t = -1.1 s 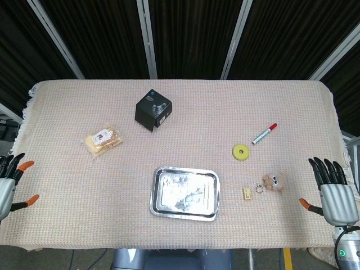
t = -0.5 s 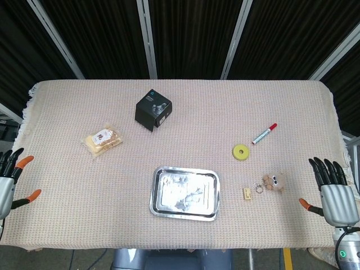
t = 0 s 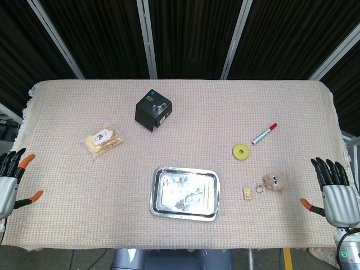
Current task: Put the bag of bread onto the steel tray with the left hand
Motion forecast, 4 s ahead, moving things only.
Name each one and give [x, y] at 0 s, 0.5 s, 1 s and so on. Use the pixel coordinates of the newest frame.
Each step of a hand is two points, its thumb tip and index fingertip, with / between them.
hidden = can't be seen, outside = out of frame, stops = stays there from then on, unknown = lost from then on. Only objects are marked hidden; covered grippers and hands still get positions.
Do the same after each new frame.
bag of bread: [103, 141] [103, 141] [103, 141] [103, 138] [118, 136] [147, 159] [169, 185] [172, 191] [172, 191]
left robot hand: [42, 191]/[34, 155] [62, 184]/[60, 145] [88, 164]/[92, 129] [97, 149]/[101, 128] [112, 143]/[114, 126] [139, 165]/[146, 148] [159, 188]/[174, 165] [137, 181]/[152, 148] [98, 165]/[105, 130]
right robot hand: [301, 199]/[311, 159] [304, 199]/[315, 159] [309, 201]/[323, 161] [312, 201]/[326, 161] [313, 201]/[327, 161] [312, 201]/[326, 161] [312, 201]/[325, 161] [312, 200]/[324, 160] [310, 198]/[322, 157]

